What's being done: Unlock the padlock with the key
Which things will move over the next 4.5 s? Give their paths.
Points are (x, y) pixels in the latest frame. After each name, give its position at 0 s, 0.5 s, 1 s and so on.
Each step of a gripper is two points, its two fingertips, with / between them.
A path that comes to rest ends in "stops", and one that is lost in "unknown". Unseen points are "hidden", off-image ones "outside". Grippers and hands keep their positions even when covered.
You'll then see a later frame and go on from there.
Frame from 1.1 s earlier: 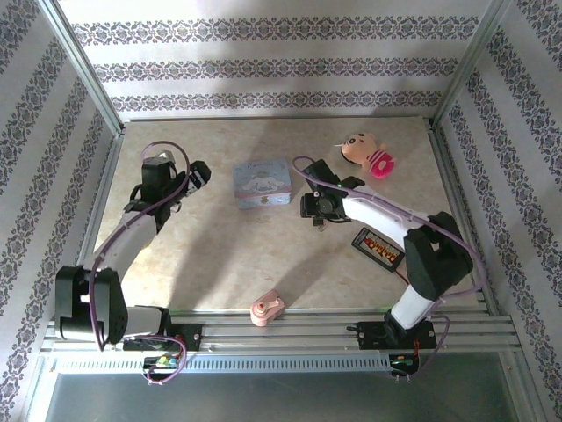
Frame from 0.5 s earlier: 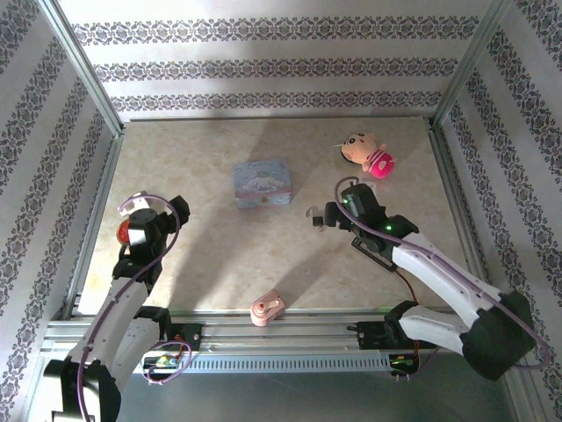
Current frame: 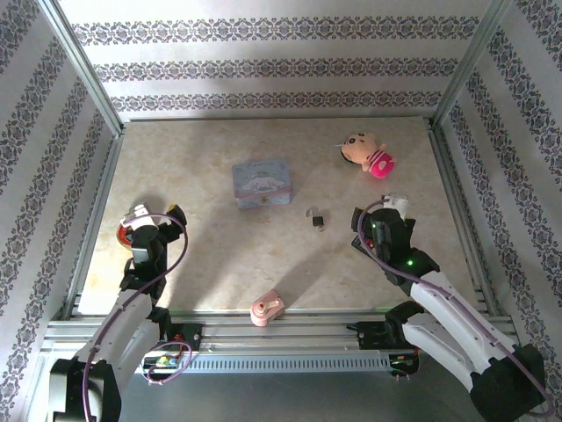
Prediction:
robot's left gripper: (142, 220)/(172, 207) (148, 211)/(180, 206) (156, 205)/(187, 203) (169, 198)/(197, 199) (169, 192)/(198, 194) (169, 192)/(198, 194) (169, 193)/(197, 195) (165, 199)/(195, 199) (169, 195)/(198, 196) (170, 195)/(199, 196)
robot's right gripper: (363, 210)/(396, 217) (377, 208)/(411, 214) (377, 212)/(412, 215) (379, 213)/(413, 215) (370, 208)/(402, 208) (366, 198)/(397, 197) (359, 198)/(389, 196) (360, 190)/(388, 188) (369, 188)/(399, 191) (371, 188)/(401, 191)

